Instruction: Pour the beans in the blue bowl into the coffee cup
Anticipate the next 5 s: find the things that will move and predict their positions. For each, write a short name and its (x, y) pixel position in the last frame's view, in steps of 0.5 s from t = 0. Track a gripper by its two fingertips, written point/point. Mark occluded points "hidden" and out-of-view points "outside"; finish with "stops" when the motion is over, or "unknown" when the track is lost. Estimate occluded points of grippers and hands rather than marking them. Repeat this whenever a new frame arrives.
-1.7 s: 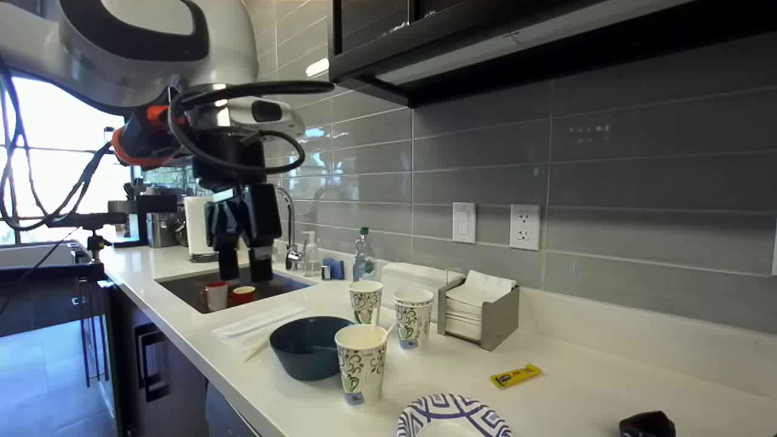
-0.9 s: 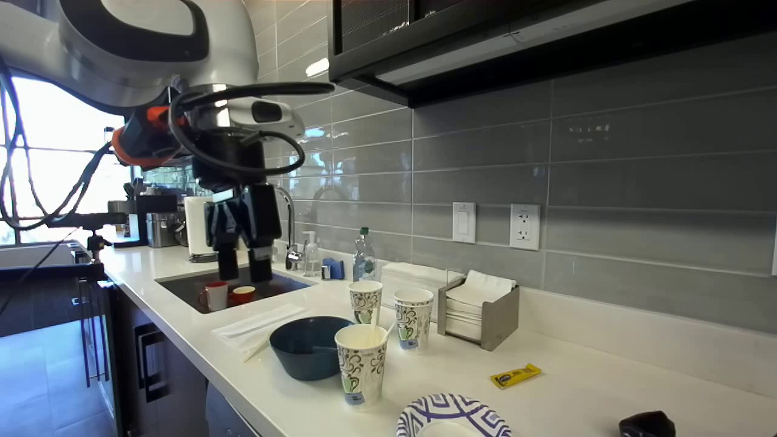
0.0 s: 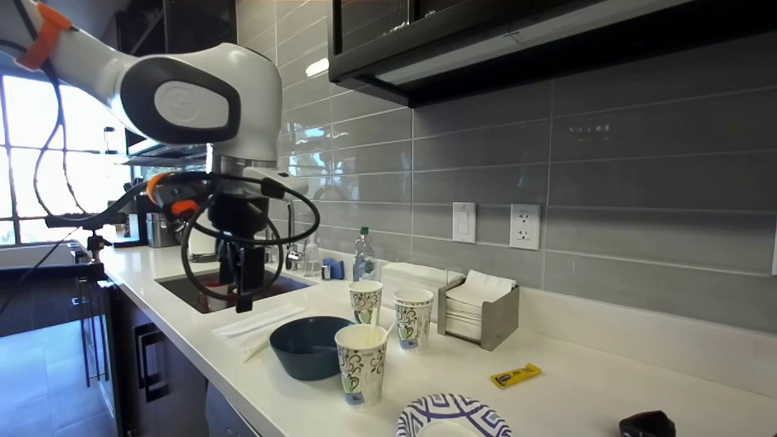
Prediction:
gripper: (244, 310)/(228, 285) (244, 315)/(229, 290) (251, 330)/(248, 303) (275, 344)/(278, 315) (276, 347)/(280, 318) (279, 353)/(285, 324) (294, 360)/(304, 331) (305, 365)/(314, 335) (309, 371)/(315, 345) (312, 369)/(315, 359) (321, 358)/(321, 354)

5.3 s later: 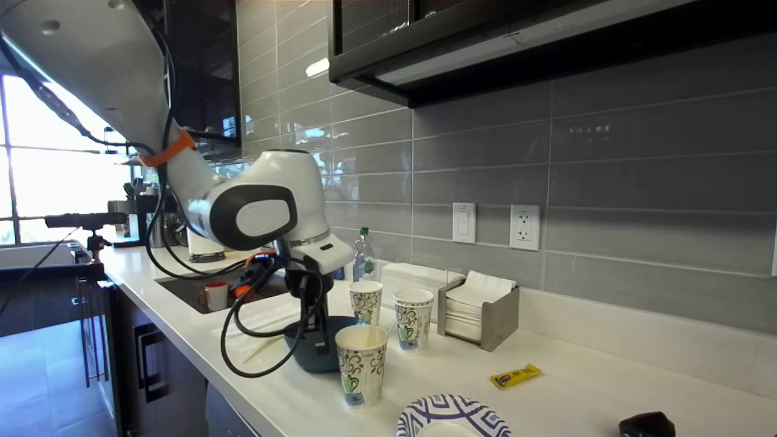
dark blue bowl: (325, 341) (325, 338) (319, 324) (317, 296) (321, 285) (334, 261) (346, 242) (352, 242) (358, 243) (365, 242) (369, 243)
gripper: (323, 352)/(323, 350) (325, 338)/(325, 337) (322, 323)/(322, 322) (322, 288)/(321, 287) (325, 282)/(325, 281) (342, 240)/(342, 239) (361, 227)/(360, 227) (363, 227)/(362, 227) (375, 224)/(374, 224) (379, 222)/(377, 223) (384, 221)/(383, 222)

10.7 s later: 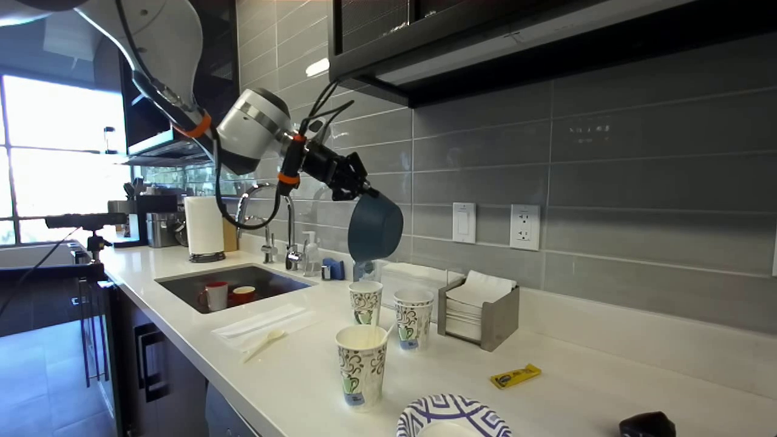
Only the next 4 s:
dark blue bowl: (374, 227) (353, 225) (331, 237) (308, 261) (293, 291) (290, 313) (288, 332) (293, 336) (293, 337)
gripper: (377, 195)/(376, 197) (361, 196)/(360, 197) (344, 217)/(343, 218) (320, 248)/(320, 248) (305, 284)/(304, 283) (293, 310)/(293, 308) (295, 328)/(295, 327) (299, 335)/(298, 331) (303, 338)/(300, 321)

